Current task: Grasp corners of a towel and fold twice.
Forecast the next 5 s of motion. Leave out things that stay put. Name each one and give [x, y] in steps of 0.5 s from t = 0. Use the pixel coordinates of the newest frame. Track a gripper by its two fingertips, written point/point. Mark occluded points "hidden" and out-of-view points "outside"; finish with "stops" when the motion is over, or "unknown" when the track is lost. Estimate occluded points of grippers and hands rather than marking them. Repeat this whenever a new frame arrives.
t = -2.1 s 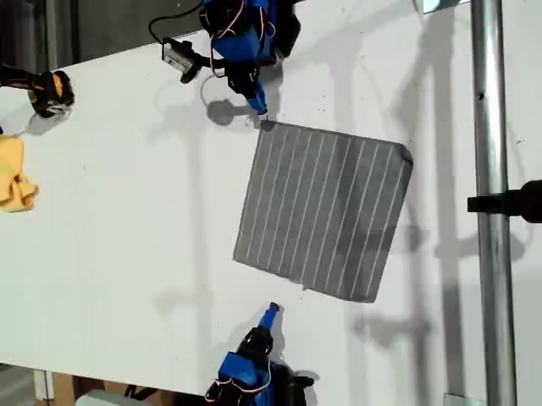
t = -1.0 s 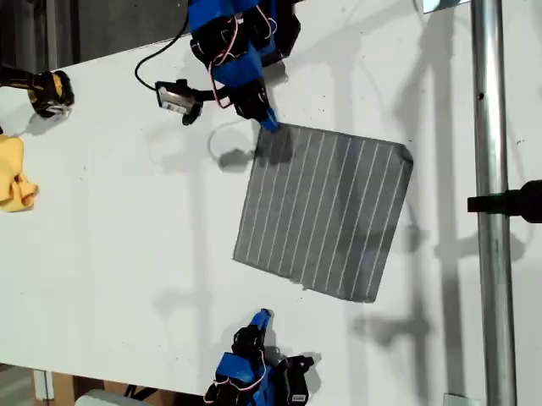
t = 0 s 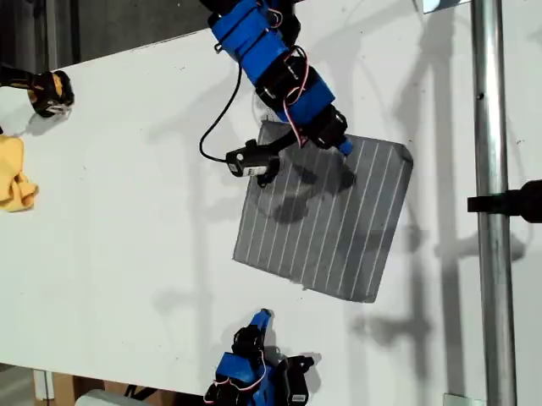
gray striped towel: [322, 211] [322, 211] [322, 211] [322, 211] [322, 212] [323, 214] [322, 213] [316, 212] [310, 212] stops
robot's left gripper: [267, 310]/[267, 310] [267, 310]/[267, 310] [267, 311]/[267, 310] [267, 311]/[267, 310] [267, 311]/[267, 310] [267, 311]/[267, 310] [267, 311]/[267, 310] [267, 311]/[267, 310] [270, 312]/[270, 312] [286, 306]/[286, 306] [325, 303]/[325, 303]
robot's right gripper: [351, 153]/[351, 153] [377, 151]/[373, 148] [377, 148]/[350, 131] [385, 143]/[357, 126] [391, 154]/[367, 138] [382, 162]/[367, 148] [376, 158]/[376, 157] [353, 151]/[353, 151] [347, 148]/[347, 148] stops

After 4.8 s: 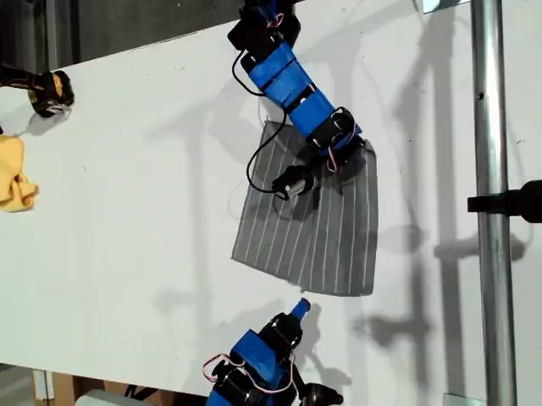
gray striped towel: [310, 212] [310, 212] [310, 212] [310, 212] [310, 212] [307, 210] [307, 208] [300, 206] [285, 205] [272, 203] [252, 200]
robot's left gripper: [308, 302]/[308, 302] [331, 306]/[338, 303] [338, 298]/[361, 291] [344, 292]/[366, 283] [348, 292]/[369, 282] [349, 290]/[353, 288] [344, 292]/[345, 291] [334, 286]/[335, 286] [294, 273]/[295, 272] [251, 264]/[251, 264] [229, 265]/[229, 264]
robot's right gripper: [346, 148]/[346, 148] [345, 149]/[345, 149] [345, 149]/[345, 149] [345, 149]/[345, 149] [345, 149]/[345, 149] [346, 149]/[346, 148] [351, 148]/[351, 148] [348, 148]/[348, 147] [303, 140]/[303, 140] [253, 134]/[253, 134] [223, 131]/[223, 131]

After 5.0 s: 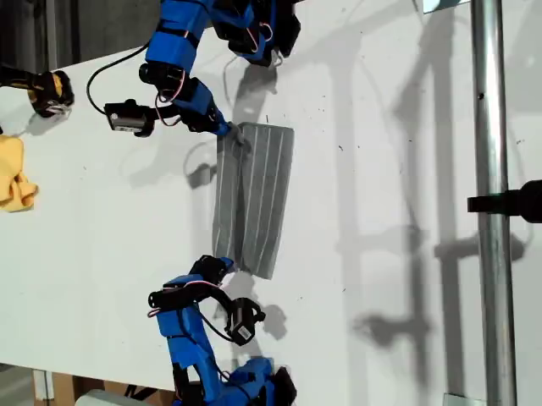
gray striped towel: [252, 200] [260, 201] stops
robot's left gripper: [229, 265]/[229, 264] [243, 266]/[243, 266] [258, 268]/[258, 267] [266, 271]/[267, 270] [257, 277]/[266, 264] [244, 300]/[251, 289] [267, 308]/[268, 305] [267, 306]/[268, 303] [271, 308]/[272, 305] stops
robot's right gripper: [223, 131]/[223, 131] [251, 130]/[251, 130] [270, 126]/[270, 126] [279, 124]/[279, 124] [268, 110]/[265, 99] [255, 95]/[256, 81] [264, 95]/[268, 77] [272, 114]/[275, 93] [270, 121]/[273, 99] [277, 130]/[280, 106] [265, 149]/[267, 137]

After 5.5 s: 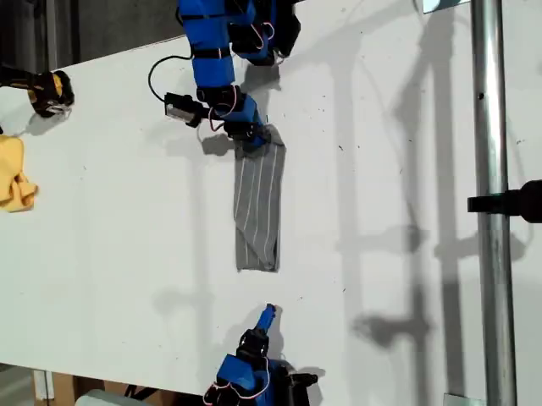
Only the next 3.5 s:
gray striped towel: [258, 199] [259, 169] [258, 179] [257, 193] [258, 201] stops
robot's right gripper: [258, 141]/[258, 141] [255, 103]/[255, 103] [241, 145]/[241, 145] [239, 193]/[239, 192] [262, 220]/[262, 219] [246, 211]/[246, 197] [217, 188]/[219, 177] [232, 135]/[232, 135]

